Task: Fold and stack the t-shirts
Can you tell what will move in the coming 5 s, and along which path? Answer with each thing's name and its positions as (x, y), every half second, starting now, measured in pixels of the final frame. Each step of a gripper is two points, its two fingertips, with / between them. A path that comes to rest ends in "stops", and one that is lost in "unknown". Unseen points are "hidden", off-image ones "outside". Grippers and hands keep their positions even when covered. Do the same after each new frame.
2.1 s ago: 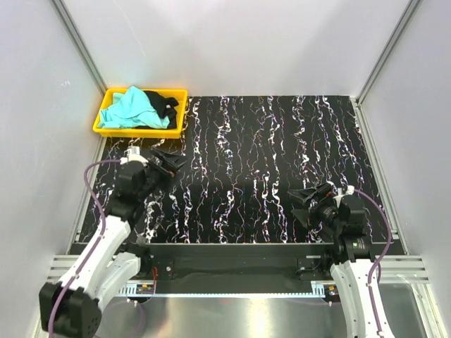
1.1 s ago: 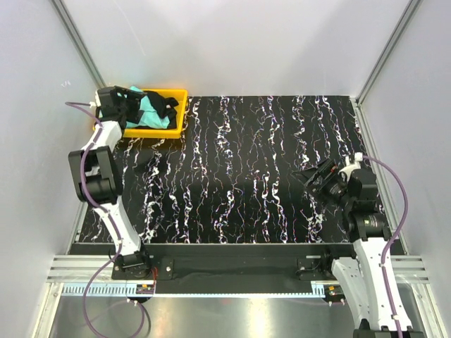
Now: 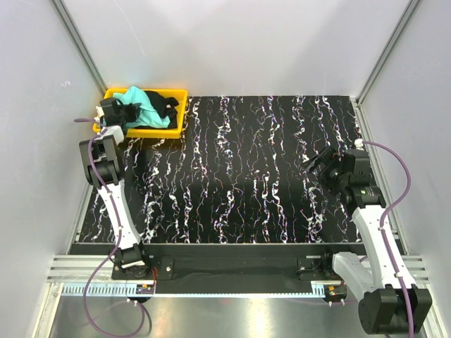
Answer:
turquoise t-shirt: (135, 111) (138, 109) (141, 98) (145, 87) (178, 105) (236, 193) (232, 184) (231, 182) (229, 180) (223, 177) (196, 159)
robot's left gripper: (139, 105)/(138, 104) (134, 86)/(134, 86) (125, 55)/(125, 55) (128, 40)/(128, 40) (151, 31)/(151, 31) (230, 129)/(230, 129) (234, 123)/(234, 123) (234, 123)/(234, 123) (233, 125)/(233, 125) (226, 129)/(226, 129) (173, 100)/(173, 100)
robot's right gripper: (303, 165)/(319, 180) (302, 161)/(318, 175) (289, 165)/(307, 175) (281, 168)/(300, 176) (270, 174)/(286, 178) (245, 211)/(260, 208) (244, 220)/(265, 213) (223, 214)/(244, 205) (221, 200)/(241, 195) (243, 186)/(243, 186) (214, 183)/(214, 183)

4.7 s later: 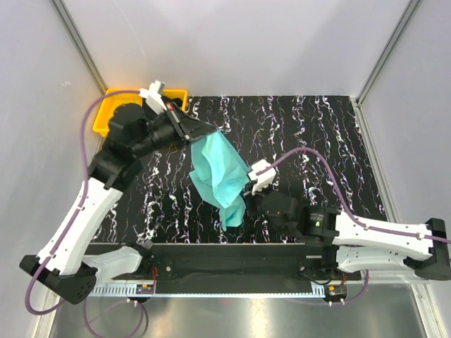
turquoise t-shirt: (220, 175) (162, 166) (177, 191) (221, 199) (234, 191) (240, 184) (242, 184) (242, 184) (247, 178) (248, 172) (247, 170)
robot's left gripper: (215, 126)/(215, 126) (113, 105)/(113, 105) (188, 101)/(188, 101) (243, 142)/(243, 142) (263, 106)/(263, 106) (250, 115)/(264, 114) (213, 178)/(226, 179) (206, 199)/(216, 199) (215, 179)/(220, 178) (201, 168)/(211, 168) (182, 205)/(190, 202)
robot's right gripper: (239, 189)/(239, 189) (191, 180)/(191, 180) (243, 193)/(243, 193) (279, 200)/(279, 200) (288, 194)/(288, 194) (306, 186)/(306, 186) (306, 183)/(319, 195) (299, 192)/(317, 207) (297, 199)/(308, 209) (288, 206)/(300, 214) (280, 198)/(299, 210)

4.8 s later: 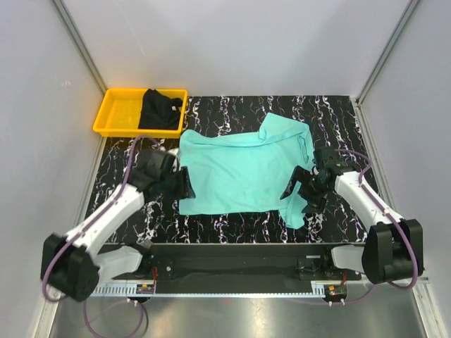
turquoise t-shirt: (247, 170) (247, 170) (247, 170) (247, 170) (247, 170) (247, 170) (246, 168) (243, 162) (248, 149) (261, 184) (245, 205)
robot's left gripper: (185, 197)/(194, 195) (179, 213)/(184, 208) (179, 218)/(183, 211) (183, 211)/(184, 209) (184, 209)/(184, 209) (185, 208)/(185, 208) (185, 208)/(185, 208) (175, 186)/(175, 186) (149, 134)/(149, 134) (104, 133)/(104, 133) (160, 128)/(160, 128)
robot's right gripper: (282, 199)/(301, 211) (283, 200)/(297, 211) (284, 202)/(298, 213) (284, 208)/(296, 218) (285, 218)/(294, 223) (285, 218)/(293, 223) (288, 220)/(288, 220) (300, 179)/(300, 179) (367, 128)/(367, 128) (419, 149)/(419, 149) (342, 125)/(342, 125)

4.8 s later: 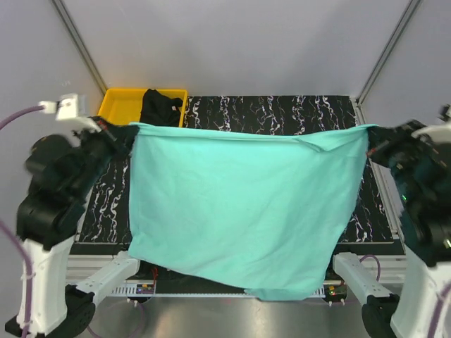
turquoise t-shirt: (245, 206) (243, 203) (242, 203) (242, 207) (242, 211) (242, 211) (242, 212) stops
robot's left gripper: (136, 125)/(136, 125) (169, 147)/(169, 147) (174, 145)/(174, 145) (172, 158)/(172, 158) (170, 176)/(170, 176) (171, 179)/(171, 179) (170, 180)/(170, 180) (169, 180)/(170, 180) (168, 181)/(170, 180) (164, 169)/(171, 167) (179, 171)/(183, 169)
robot's right gripper: (371, 126)/(371, 126) (320, 135)/(320, 135) (307, 136)/(307, 136) (308, 166)/(308, 166) (305, 187)/(305, 187) (305, 195)/(305, 195) (306, 199)/(306, 199) (303, 206)/(303, 206) (300, 214)/(300, 215) (303, 174)/(316, 186) (304, 163)/(315, 171)

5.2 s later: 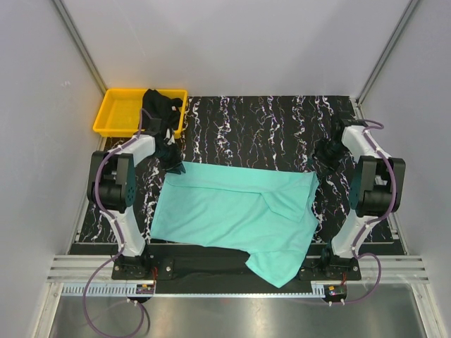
turquoise t-shirt: (240, 214) (240, 215) (240, 212) (242, 208) (244, 204) stops
robot's left gripper: (181, 172)/(184, 171) (181, 174)/(184, 172) (180, 172)/(184, 170) (177, 172)/(185, 168) (180, 177)/(188, 175) (186, 196)/(194, 194) (183, 192)/(192, 189) (184, 190)/(193, 188) (187, 189)/(196, 188) stops
robot's right gripper: (308, 168)/(320, 176) (314, 181)/(318, 184) (317, 180)/(319, 182) (319, 160)/(327, 166) (271, 189)/(282, 191) (276, 199)/(280, 201) (277, 179)/(281, 181) (276, 159)/(286, 161) (267, 161)/(277, 162) (262, 166)/(271, 167) (261, 165)/(268, 166)

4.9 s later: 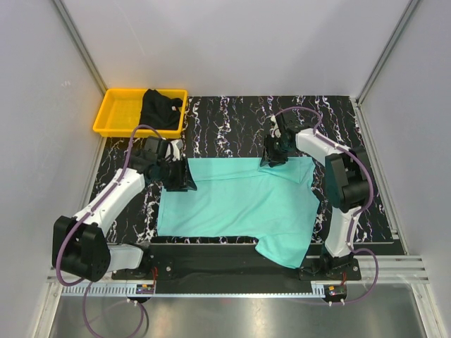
robot's left gripper: (188, 189)/(196, 188) (186, 188)/(194, 187) (185, 188)/(194, 186) (183, 189)/(192, 187) (184, 189)/(192, 187) (170, 186)/(178, 181) (166, 191)/(172, 185) (169, 190)/(170, 188) stops
robot's right gripper: (261, 165)/(268, 166) (267, 177)/(267, 177) (262, 187)/(262, 187) (260, 188)/(270, 193) (278, 161)/(290, 168) (292, 162)/(304, 172) (294, 170)/(306, 180) (296, 174)/(308, 183) (293, 173)/(303, 182) (286, 170)/(294, 177) (287, 185)/(297, 195)

